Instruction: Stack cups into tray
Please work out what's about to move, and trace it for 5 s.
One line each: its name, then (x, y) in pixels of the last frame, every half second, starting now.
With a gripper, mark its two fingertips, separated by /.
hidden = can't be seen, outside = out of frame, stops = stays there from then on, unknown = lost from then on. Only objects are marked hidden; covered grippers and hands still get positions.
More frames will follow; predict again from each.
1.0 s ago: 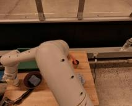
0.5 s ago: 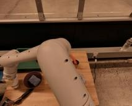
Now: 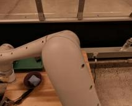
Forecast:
white paper cup: (10, 77) (13, 65) (25, 53) (33, 49) (35, 47) (40, 42) (38, 46) (34, 50) (35, 51) (33, 58) (35, 61)
robot's right gripper: (5, 81)/(6, 80) (6, 69)/(6, 68) (22, 54)/(22, 53) (29, 50)/(29, 49) (31, 49)/(31, 48) (37, 43)/(38, 42) (35, 47)/(35, 47) (33, 50)/(33, 49) (32, 51)/(32, 50) (31, 58)/(31, 57) (32, 63)/(33, 62)

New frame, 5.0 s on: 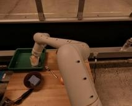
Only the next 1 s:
robot's right gripper: (32, 63)/(33, 62) (32, 64)/(34, 60) (30, 67)/(34, 58)

